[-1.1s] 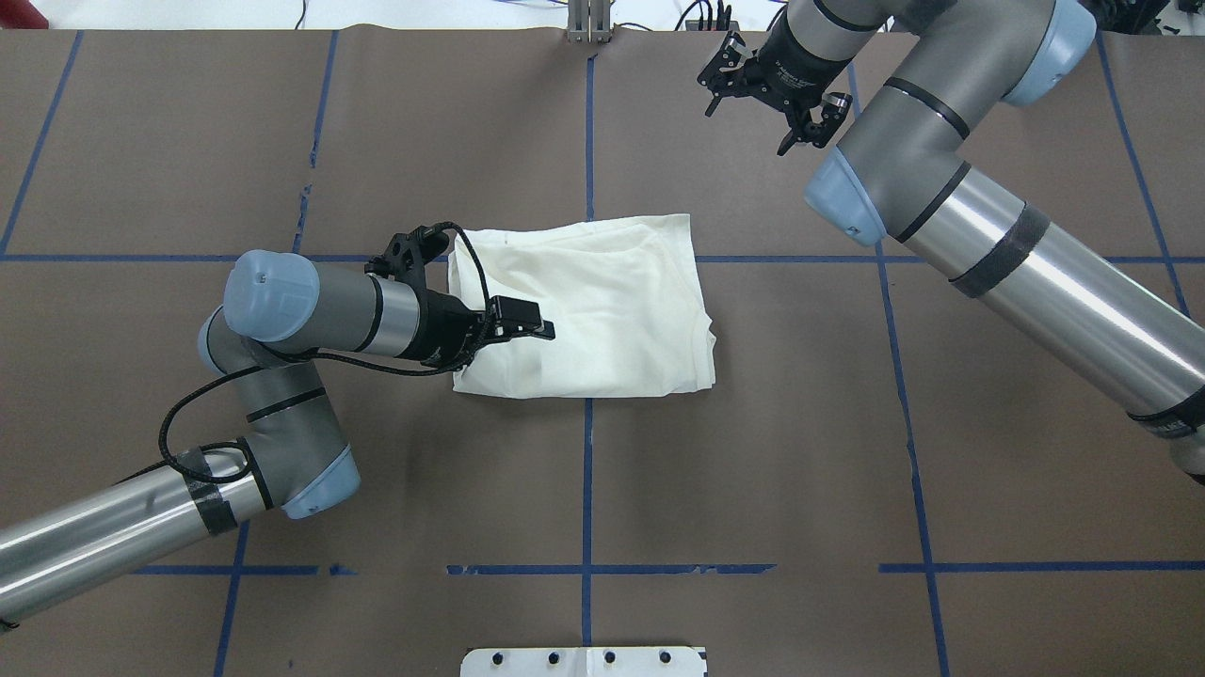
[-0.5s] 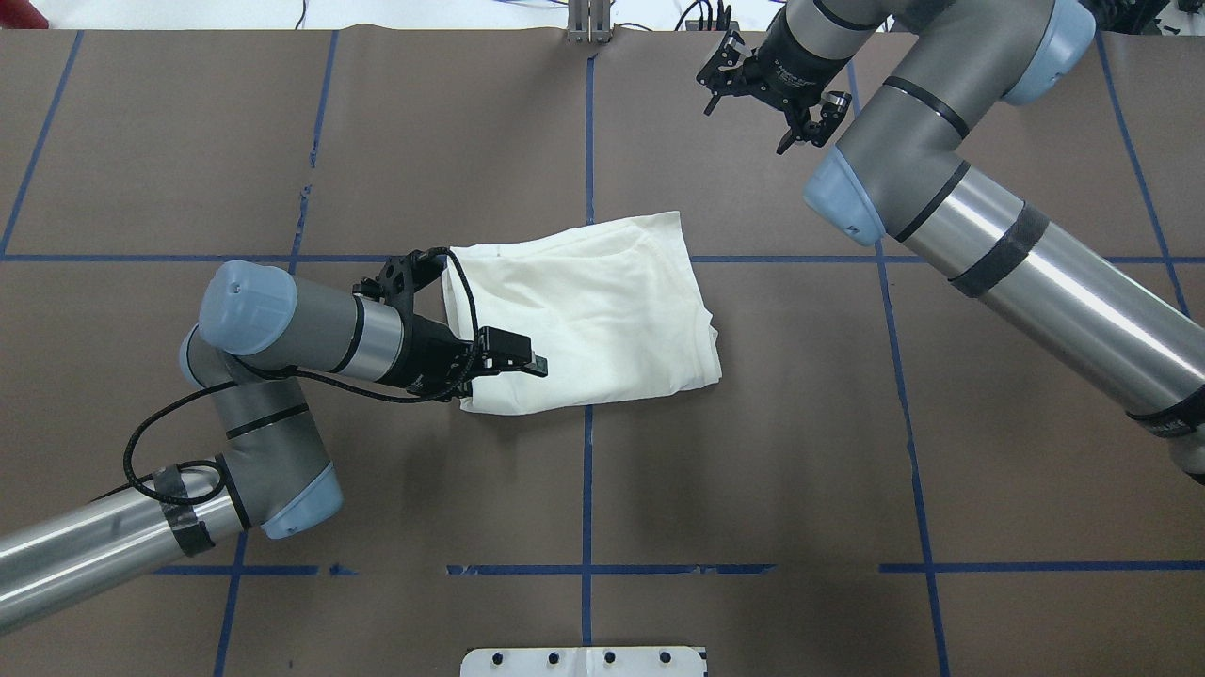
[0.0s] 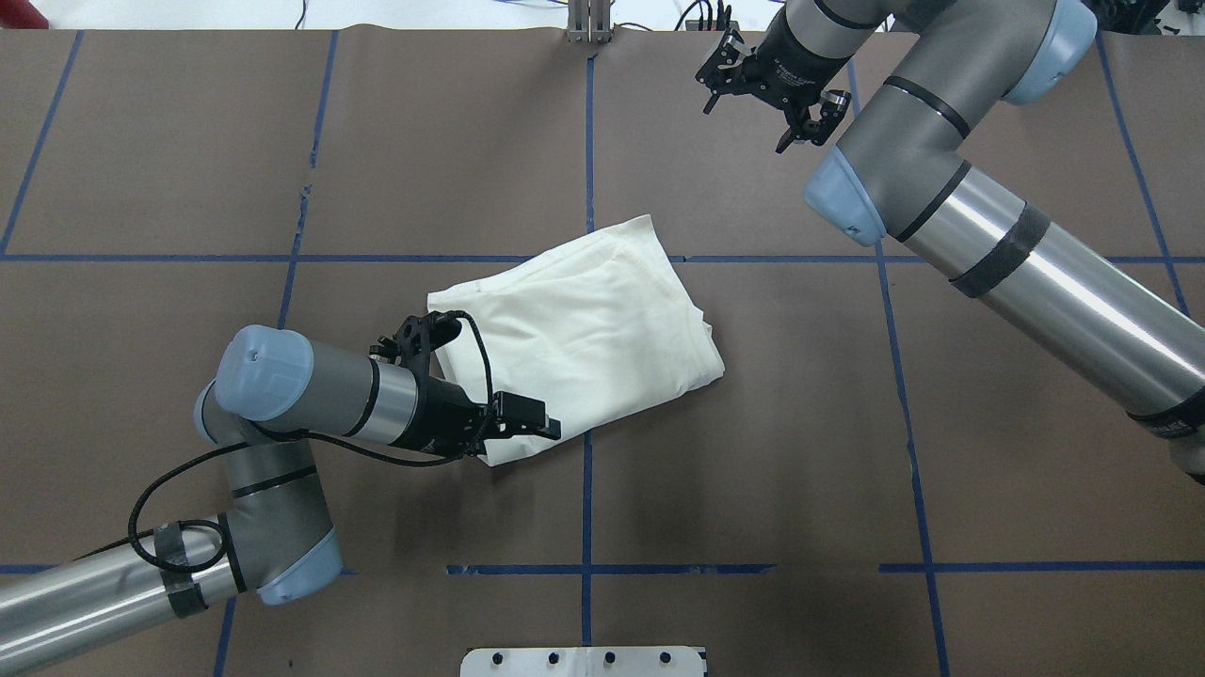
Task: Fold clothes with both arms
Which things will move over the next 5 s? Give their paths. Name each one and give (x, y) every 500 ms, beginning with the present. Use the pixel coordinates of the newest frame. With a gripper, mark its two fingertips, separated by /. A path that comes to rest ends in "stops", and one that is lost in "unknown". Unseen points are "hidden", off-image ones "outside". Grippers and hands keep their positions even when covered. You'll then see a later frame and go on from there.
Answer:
robot's left gripper: (503, 454)/(552, 438) (436, 417)/(487, 405) (263, 274)/(327, 276) (5, 156)/(83, 183) outside outside outside outside stops
robot's right gripper: (710, 110)/(776, 145) (716, 114)/(782, 148) (795, 125)/(864, 149) (975, 166)/(1047, 167) (1174, 234)/outside outside outside outside outside outside outside

